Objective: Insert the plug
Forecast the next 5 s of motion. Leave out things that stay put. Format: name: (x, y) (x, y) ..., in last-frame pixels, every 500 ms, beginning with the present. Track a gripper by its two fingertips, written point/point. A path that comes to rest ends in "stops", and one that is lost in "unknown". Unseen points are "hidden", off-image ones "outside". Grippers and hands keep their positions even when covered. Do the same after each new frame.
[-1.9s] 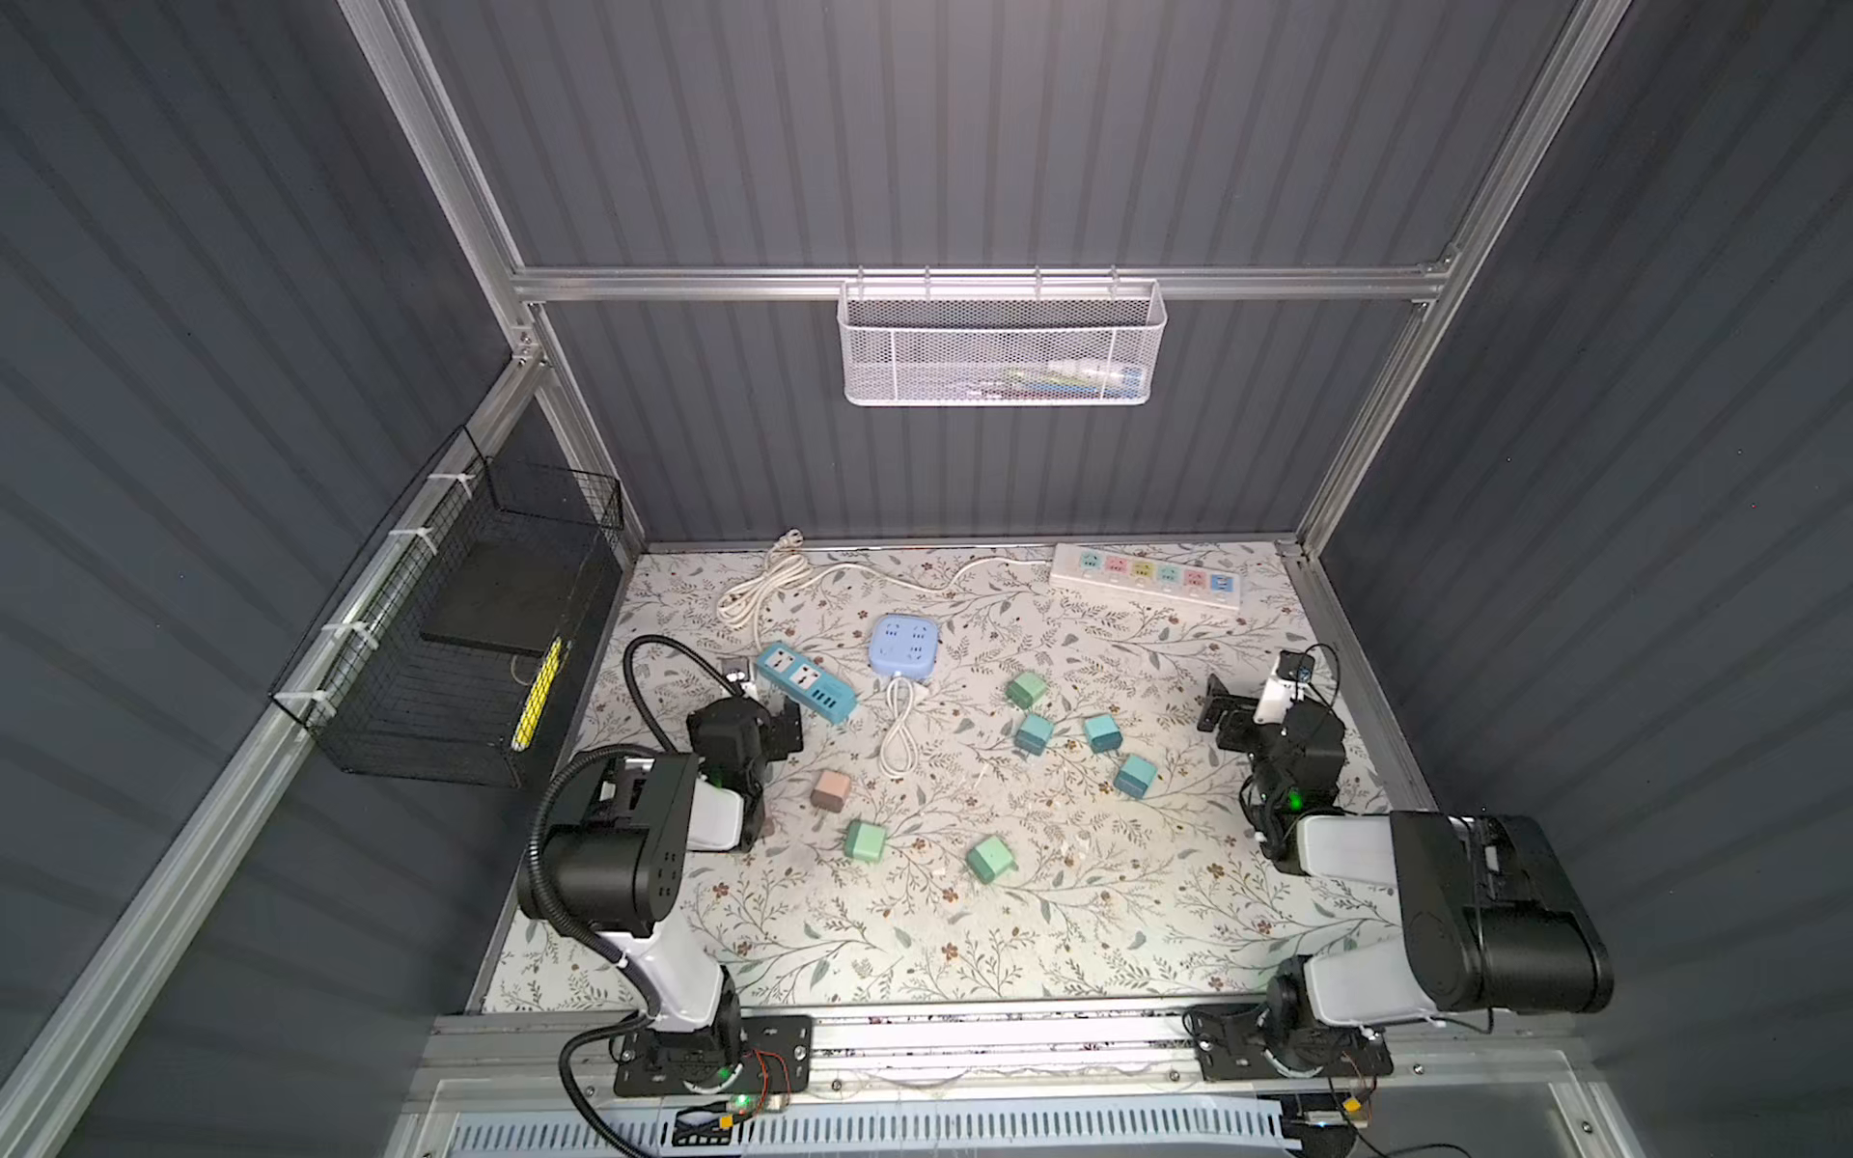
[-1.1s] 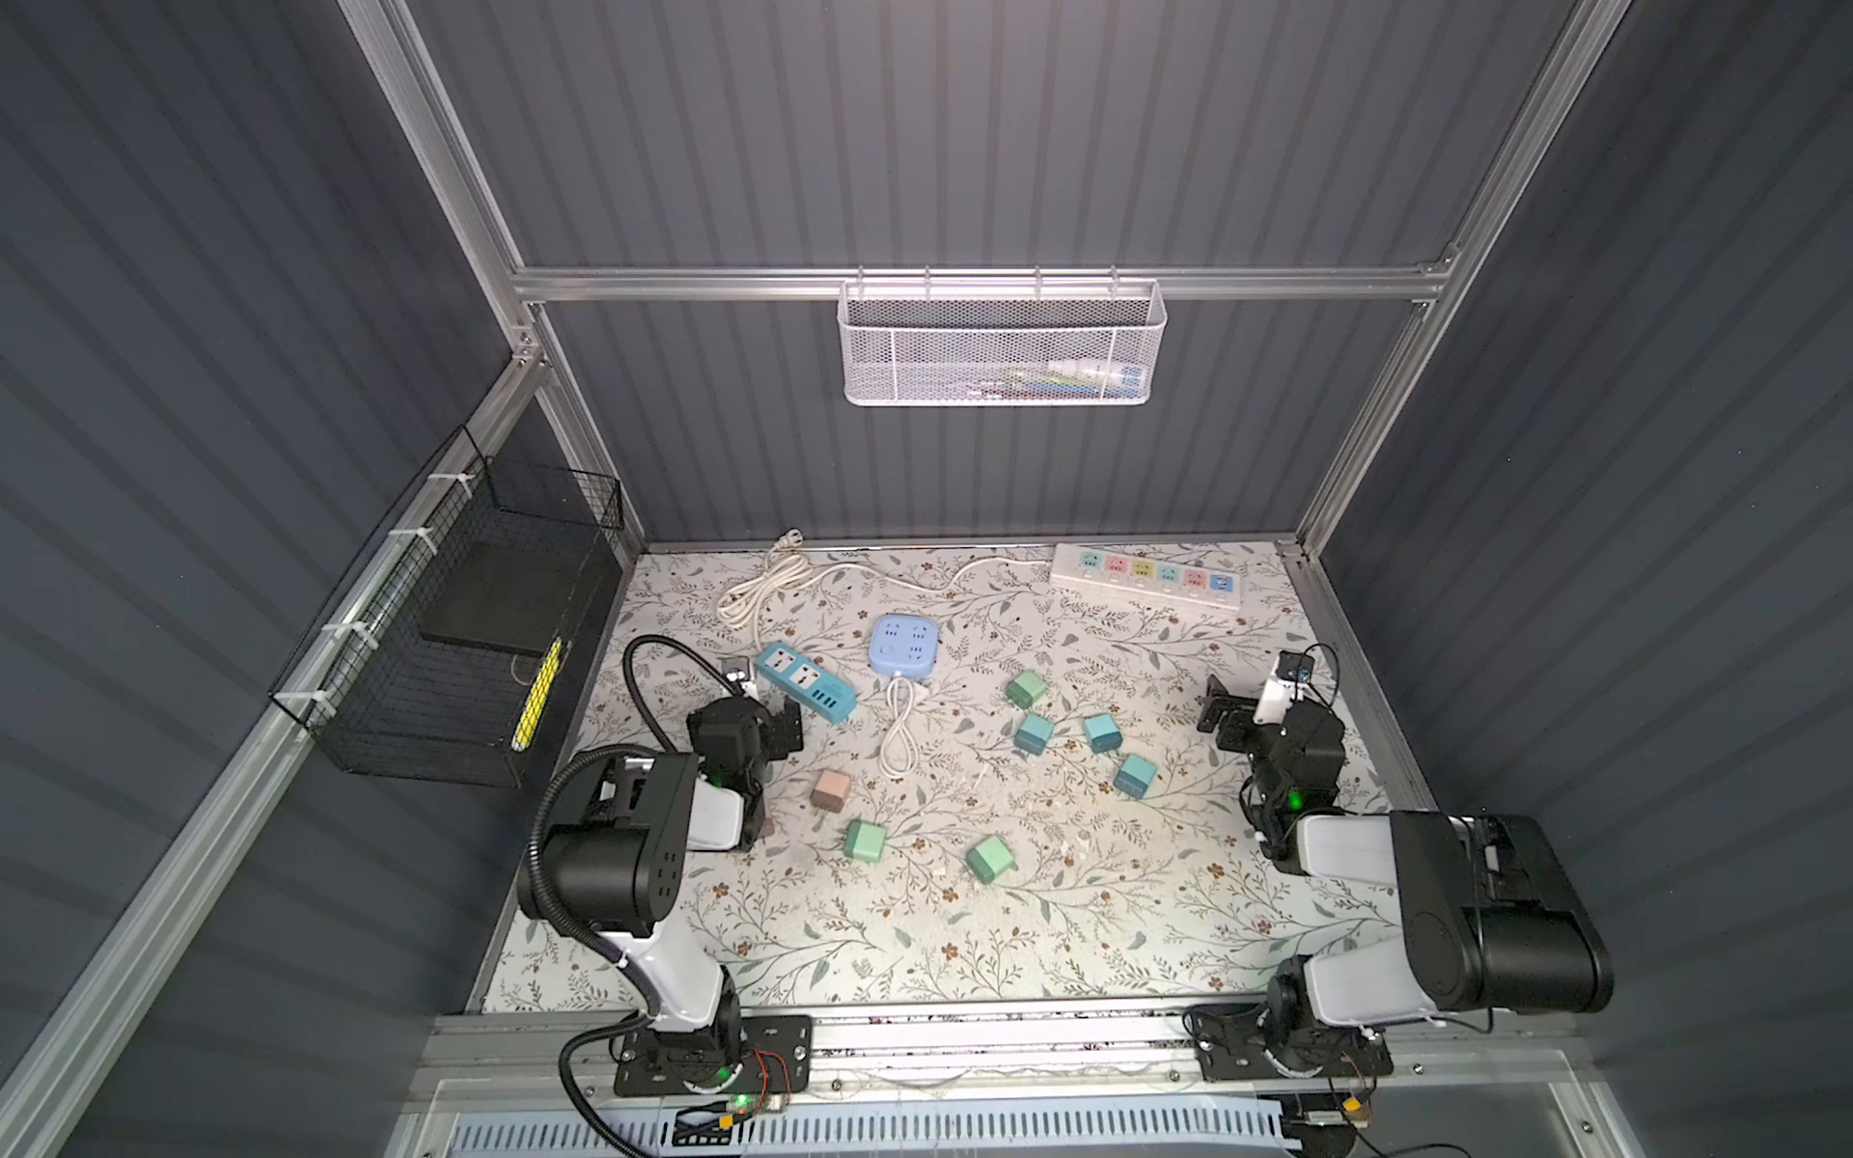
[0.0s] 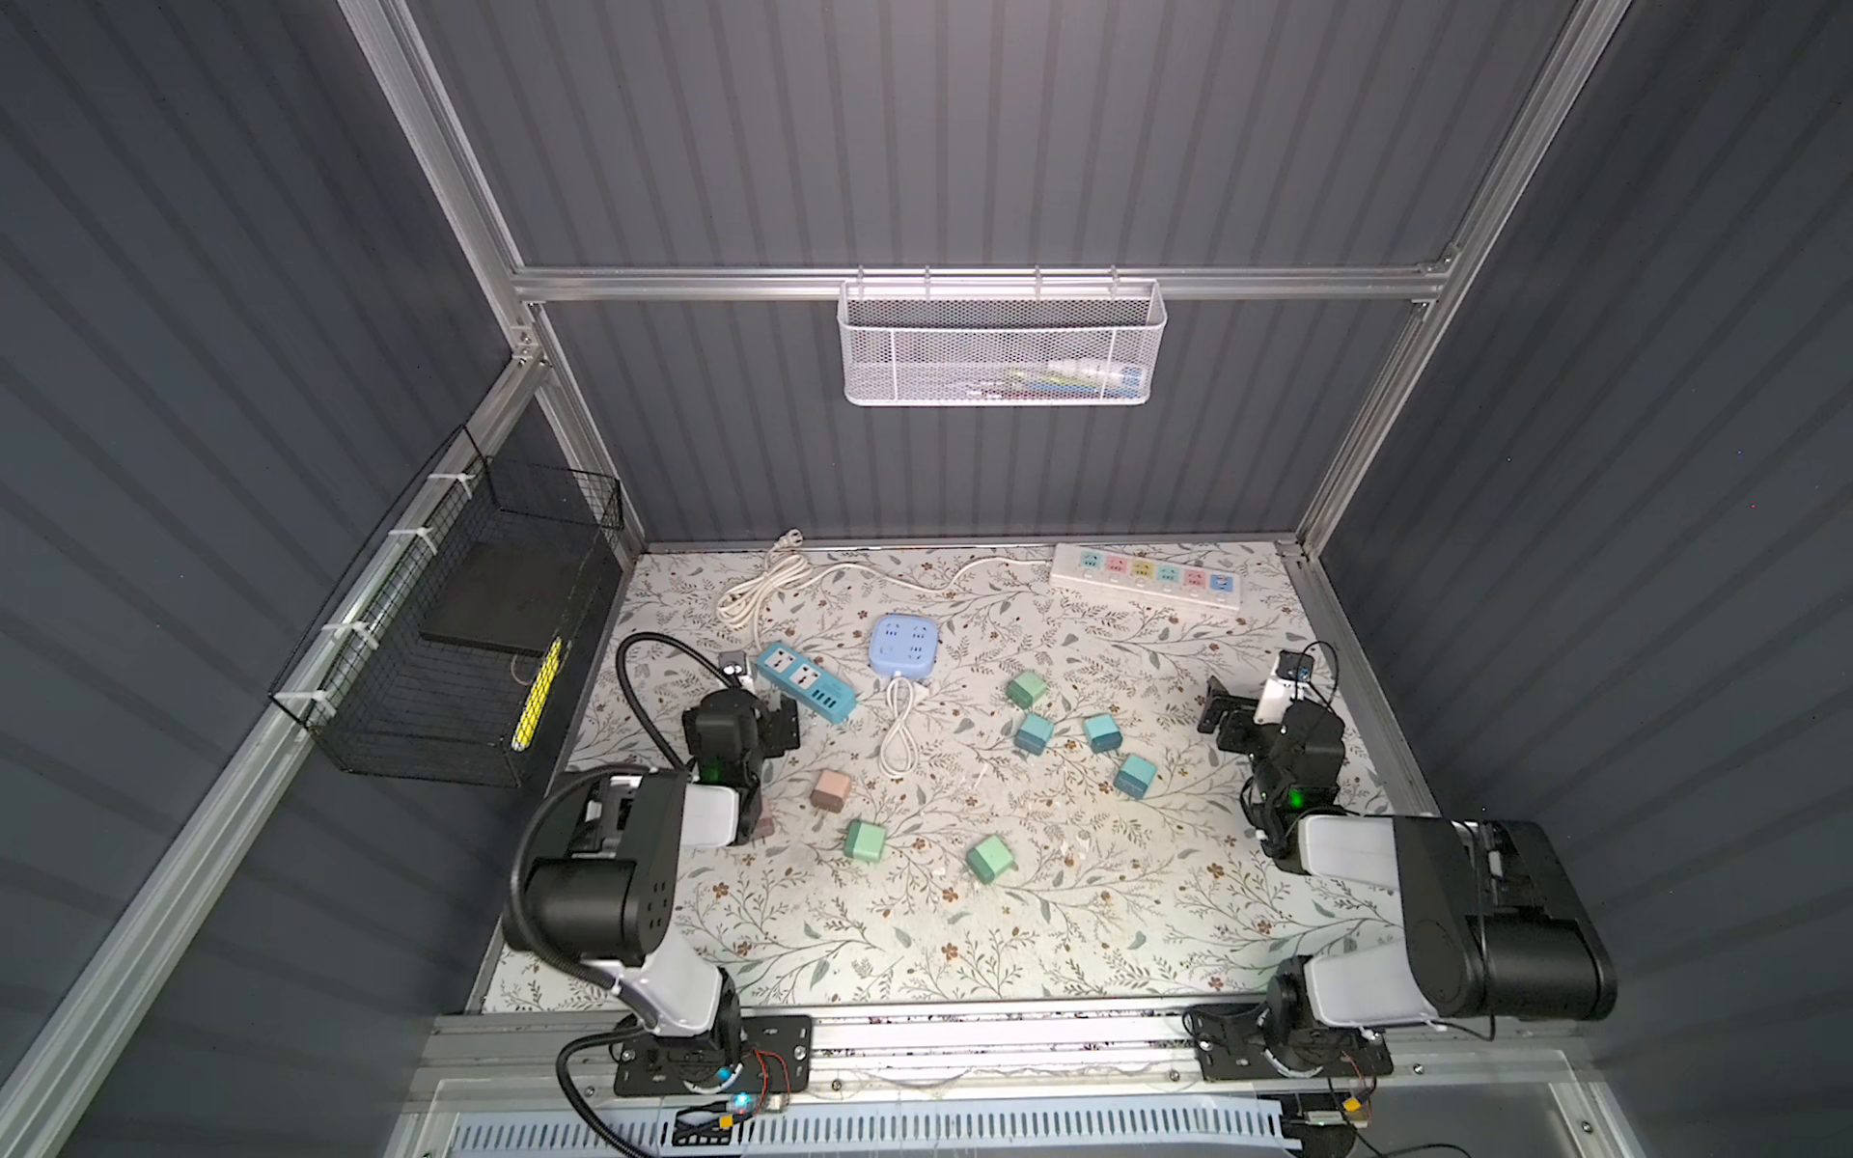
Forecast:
white power strip with colored sockets: (1147, 579) (1147, 579) (1147, 579) (1147, 579) (1144, 579) (1106, 571) (1084, 574) (1077, 576) (1068, 581) (1050, 593) (1052, 612)
robot's left gripper: (712, 704)/(781, 698) (681, 550)/(761, 533) (759, 608)/(817, 579) (788, 615)/(838, 590) (793, 620)/(842, 596) (796, 618)/(844, 594) (803, 614)/(849, 589) (813, 615)/(857, 591) (817, 623)/(861, 598) stops
robot's right gripper: (1211, 681)/(1282, 691) (1289, 558)/(1358, 597) (1233, 536)/(1288, 573) (1223, 527)/(1268, 565) (1201, 546)/(1236, 588) (1154, 576)/(1187, 618) (1107, 612)/(1141, 654) (1136, 562)/(1182, 593) (1107, 570)/(1149, 601) (1051, 615)/(1099, 634) (1028, 655)/(1082, 651)

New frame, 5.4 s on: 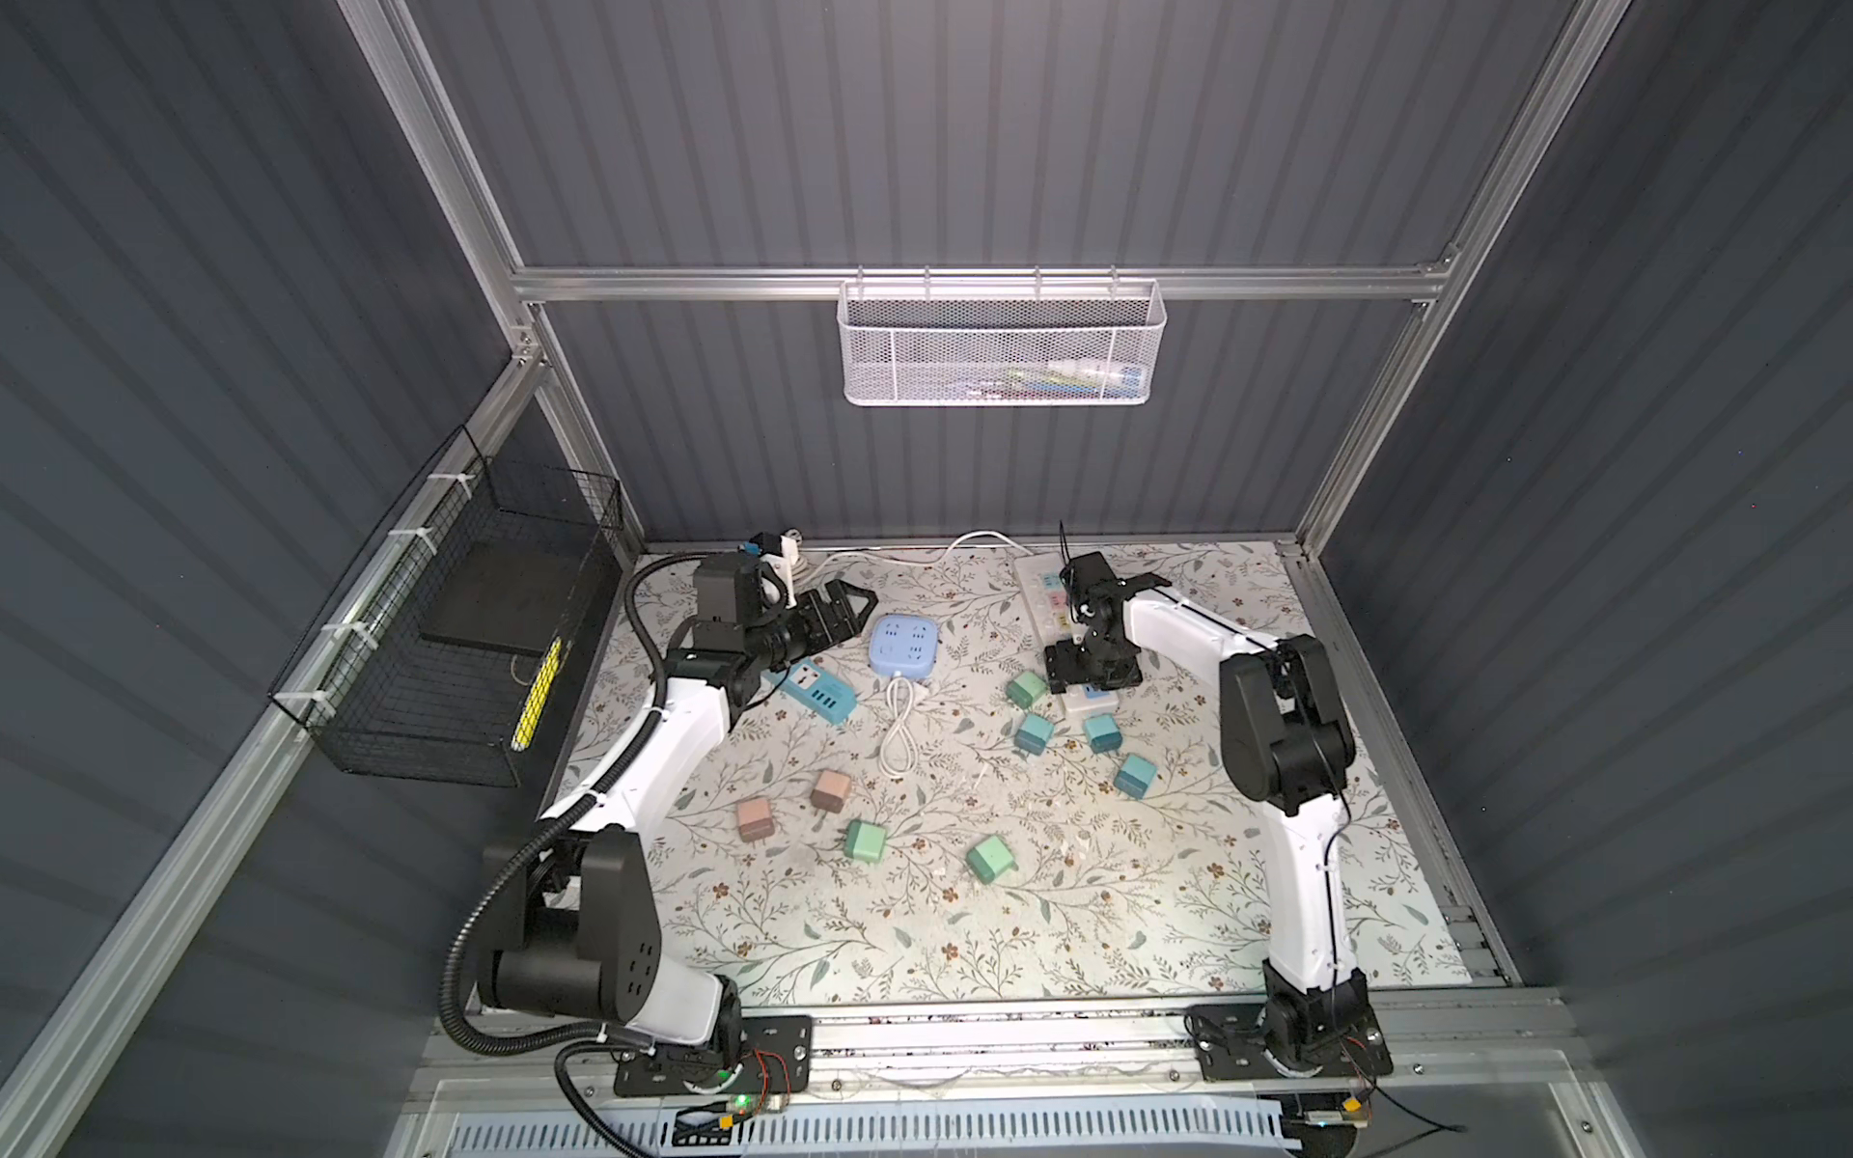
white power strip with colored sockets: (1065, 628) (1078, 687) (1082, 705) stops
green cube plug: (990, 857) (990, 857) (990, 857) (990, 857) (990, 857) hidden hidden hidden (1103, 756) (1112, 753) (1101, 743)
teal cube plug: (1100, 732) (1094, 803) (1092, 823) stops
robot's left gripper: (831, 620)/(877, 598) (863, 652)/(909, 633) (923, 737)/(980, 739) (921, 759)/(965, 775) (943, 767)/(993, 801) (961, 836)/(1003, 877) (972, 851)/(1004, 884) (974, 851)/(997, 874) (1071, 750)/(1095, 775) (1095, 733)/(1116, 760) (1087, 728)/(1108, 754)
robot's right gripper: (1052, 690)/(1104, 684) (1064, 754)/(1119, 753) (1070, 739)/(1134, 741) (1103, 734)/(1168, 739) (1123, 710)/(1180, 731) (1124, 709)/(1180, 729) (1128, 709)/(1178, 727) (1130, 710)/(1172, 725) (1131, 712)/(1161, 724) (1129, 724)/(1157, 733) (1118, 736)/(1147, 741)

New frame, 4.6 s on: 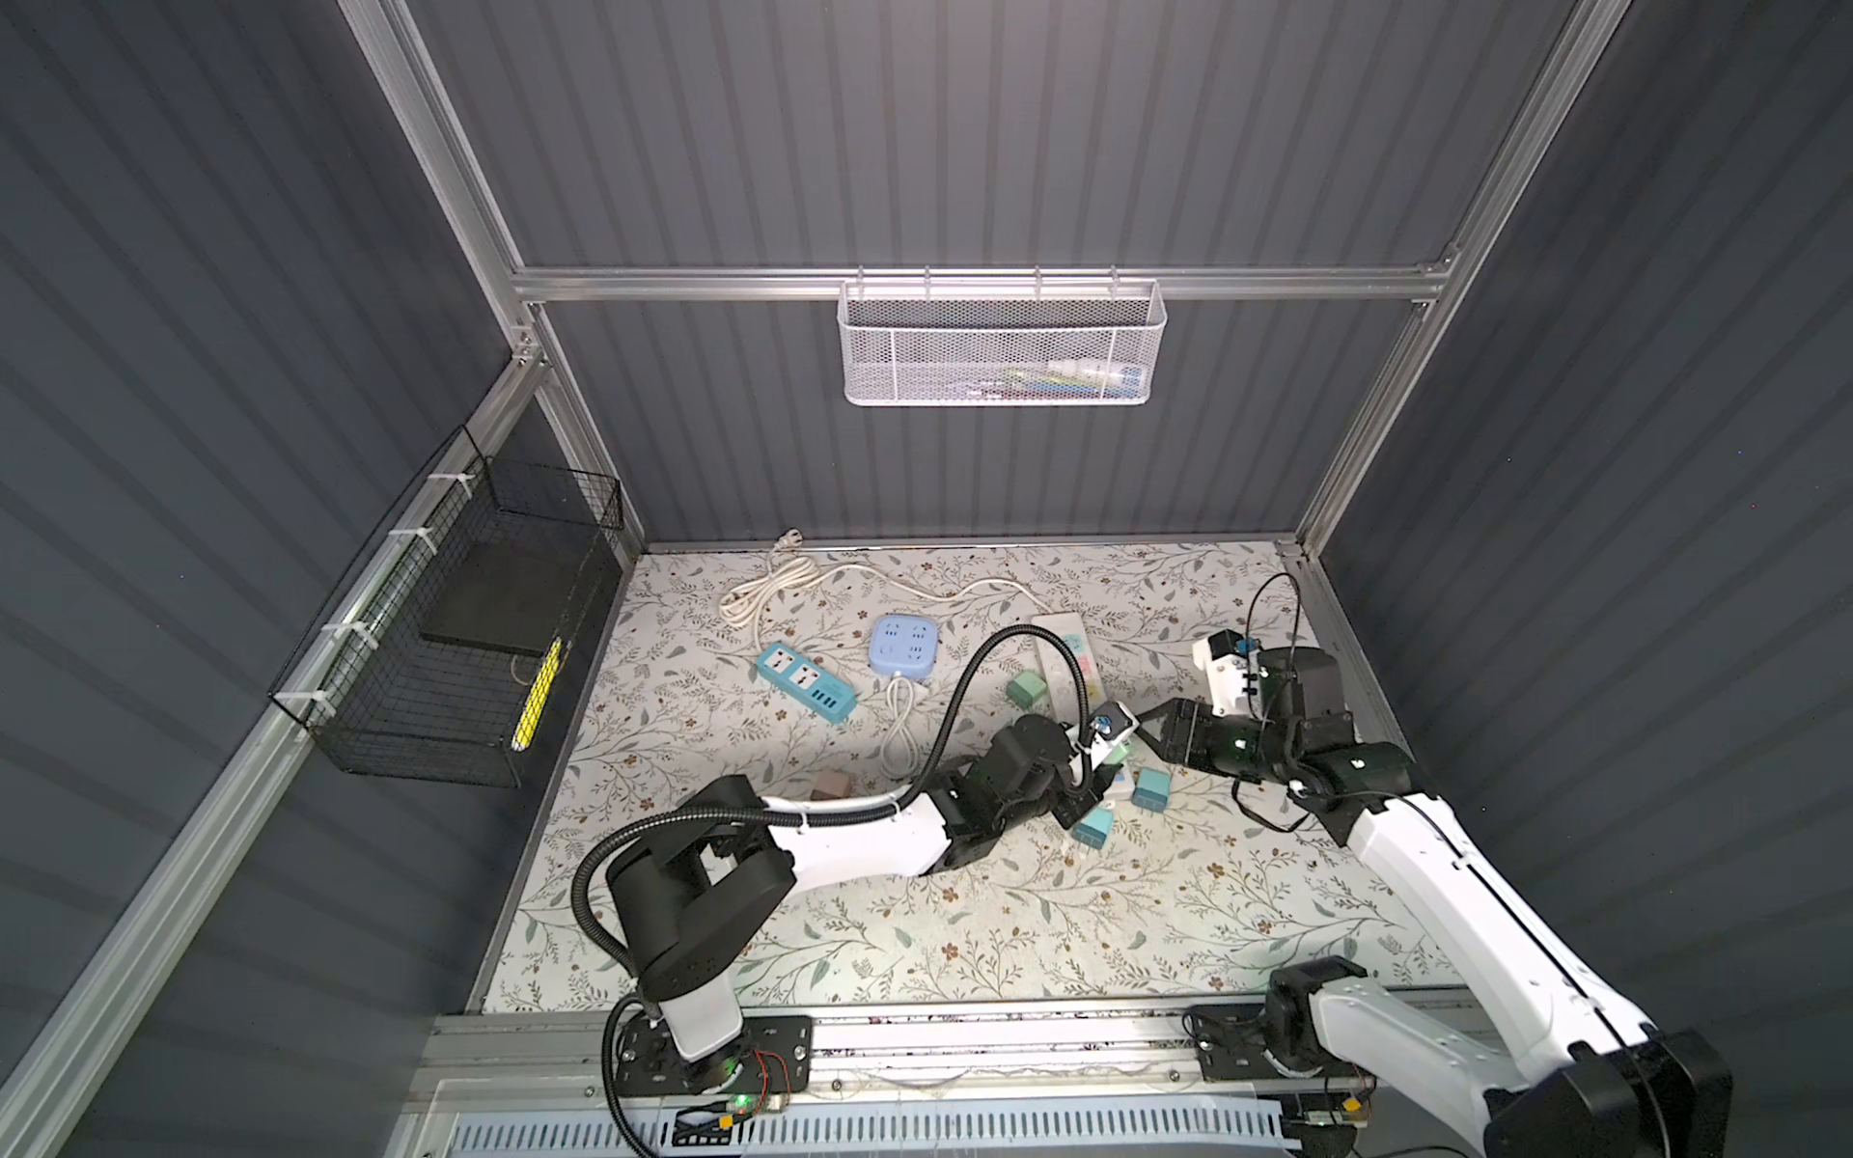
robot's left gripper: (1095, 736)/(1117, 763) (1084, 728)/(1105, 754) (1086, 733)/(1107, 759) (1084, 729)/(1105, 755) (1050, 700)/(1100, 747) (923, 717)/(994, 728) (908, 733)/(978, 740) (916, 730)/(986, 741) stops
robot's right gripper: (1132, 724)/(1160, 733) (1107, 734)/(1136, 736) (1091, 733)/(1120, 735) (1085, 731)/(1107, 733) (1090, 720)/(1106, 721) (1080, 612)/(1099, 612) (1070, 620)/(1087, 620) (1063, 624)/(1080, 624) (1059, 626)/(1077, 626) (1064, 631)/(1082, 630) (1076, 636)/(1094, 635)

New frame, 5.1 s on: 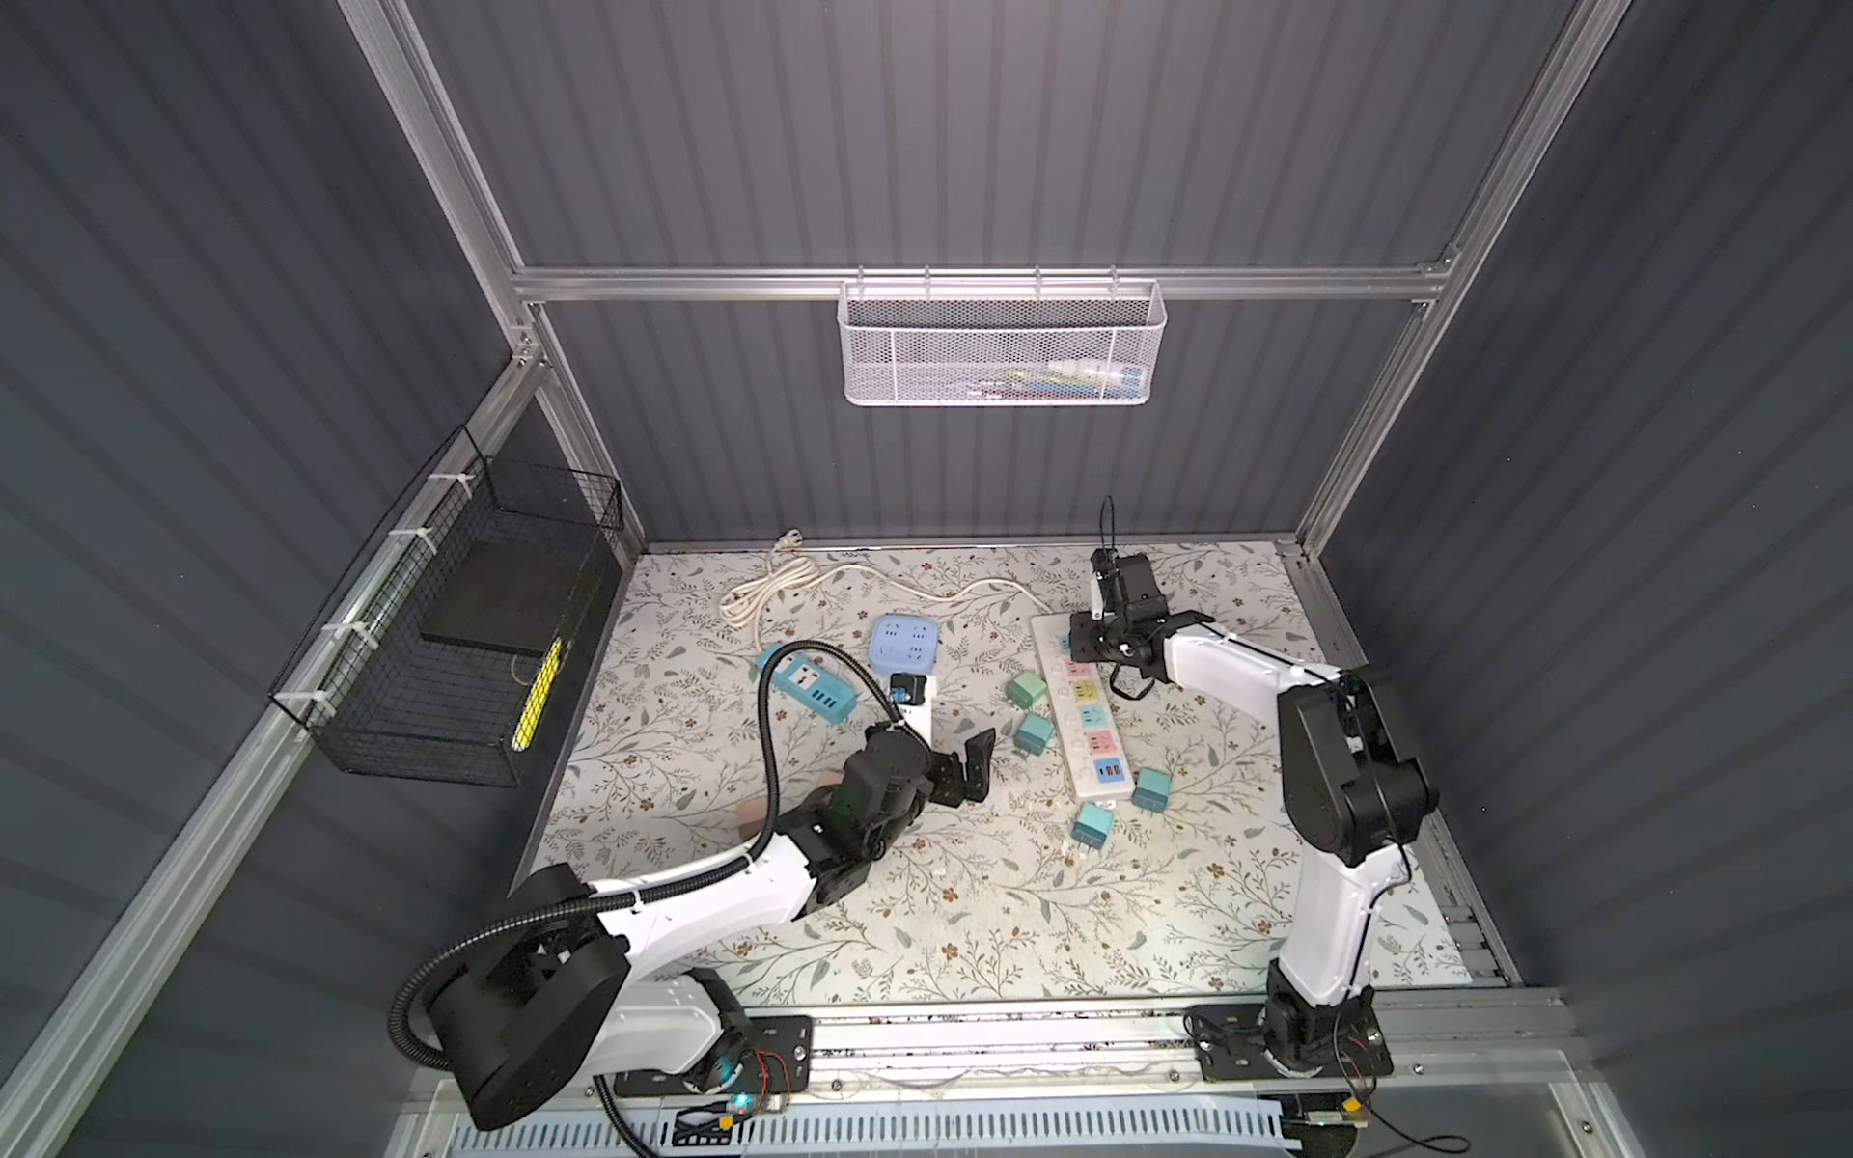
robot's right gripper: (1072, 634)/(1090, 634) (1060, 624)/(1078, 623) (1061, 622)/(1079, 621) (1059, 619)/(1077, 618) (1056, 625)/(1074, 623) (1077, 657)/(1095, 657) (1073, 661)/(1091, 661) (1058, 688)/(1093, 686) (1066, 620)/(1107, 622) (1085, 656)/(1118, 661) (1091, 656)/(1125, 664)

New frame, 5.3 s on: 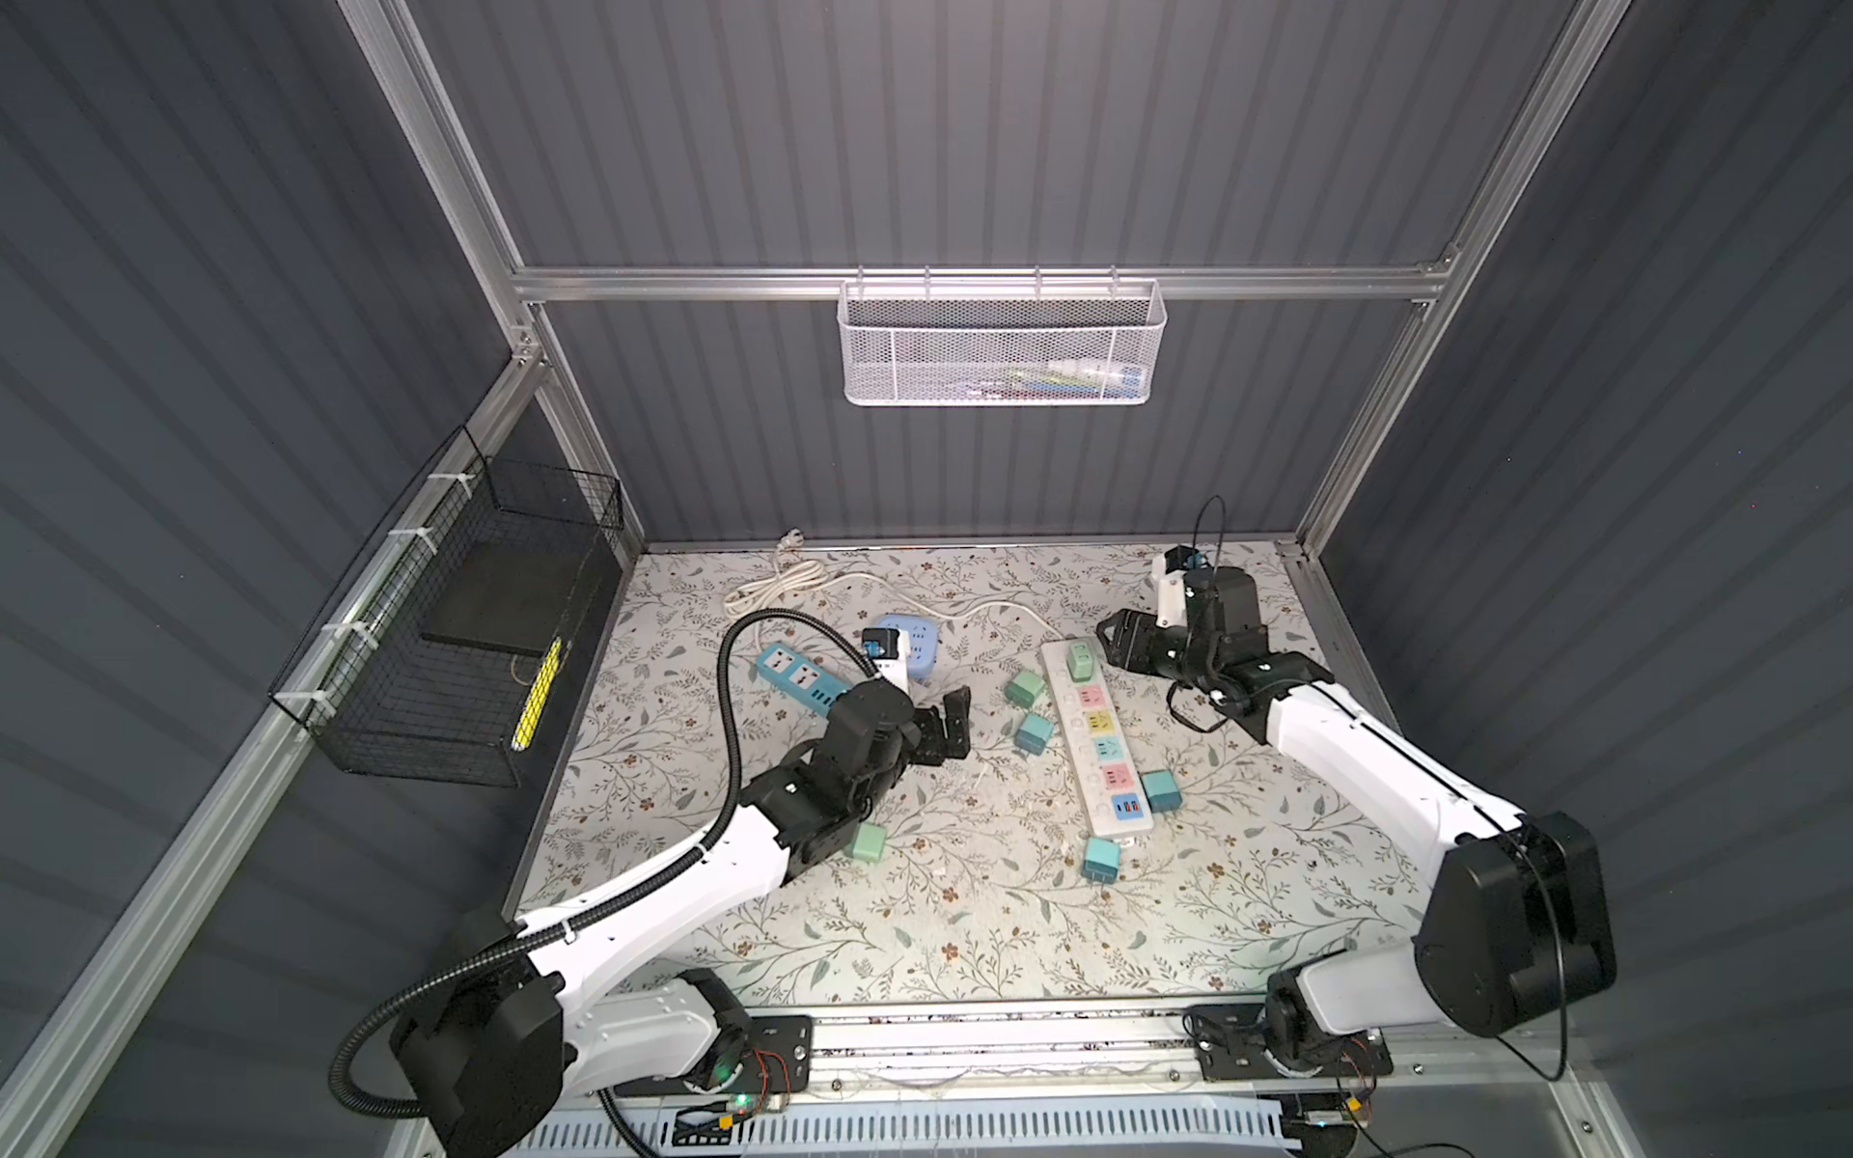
teal cube plug: (1100, 860) (1100, 860) (1100, 860) (1100, 860) hidden hidden hidden hidden hidden (1057, 735) hidden
robot's left gripper: (892, 689)/(966, 692) (876, 708)/(953, 705) (996, 777)/(1068, 789) (1075, 831)/(1142, 849) (1073, 859)/(1124, 875) (1062, 855)/(1095, 869) (1052, 815)/(1082, 833) (1013, 732)/(1042, 752) (1028, 725)/(1052, 749) stops
robot's right gripper: (1096, 630)/(1133, 637) (1124, 681)/(1188, 699) (1182, 678)/(1219, 702) (1193, 675)/(1233, 705) (1195, 678)/(1227, 704) (1195, 678)/(1224, 703) (1186, 680)/(1215, 702) (1121, 676)/(1150, 685) (1065, 716)/(1086, 715) (1041, 736)/(1057, 734) (1036, 736)/(1047, 735)

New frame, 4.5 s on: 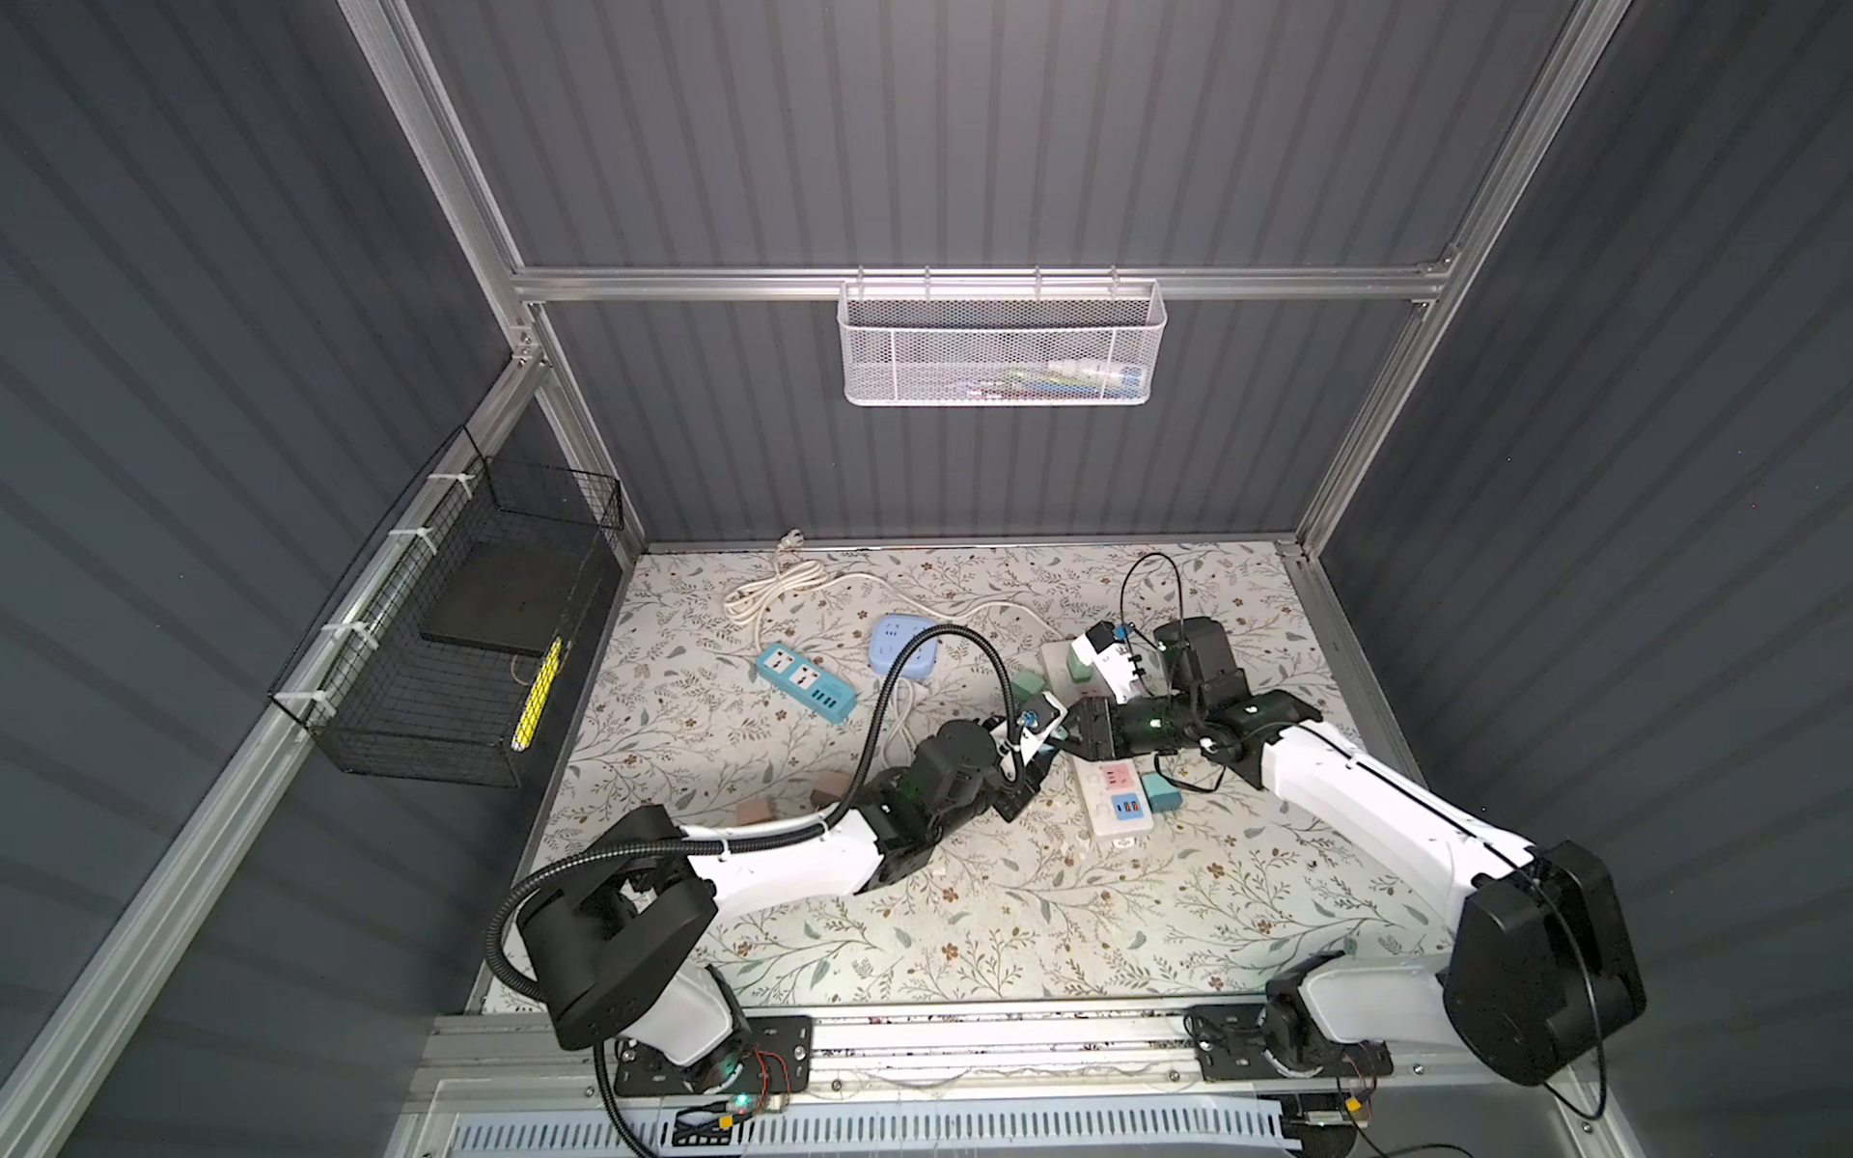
teal cube plug: (1057, 735) hidden hidden hidden hidden hidden hidden hidden hidden hidden (1080, 686)
robot's left gripper: (1033, 724)/(1057, 750) (1032, 723)/(1055, 749) (985, 701)/(1047, 754) (896, 746)/(970, 752) (903, 743)/(977, 749) (907, 738)/(981, 744) (901, 734)/(975, 740) (900, 729)/(974, 734) (893, 723)/(969, 729) (882, 711)/(960, 717) (875, 710)/(953, 716)
robot's right gripper: (1039, 736)/(1056, 735) (1036, 736)/(1047, 735) (1049, 715)/(1063, 713) (1095, 688)/(1114, 685) (1088, 691)/(1107, 688) (1083, 686)/(1102, 684) (1080, 688)/(1098, 686) (1070, 689)/(1089, 687) (1058, 708)/(1095, 703) (1058, 675)/(1111, 669) (1081, 646)/(1126, 646)

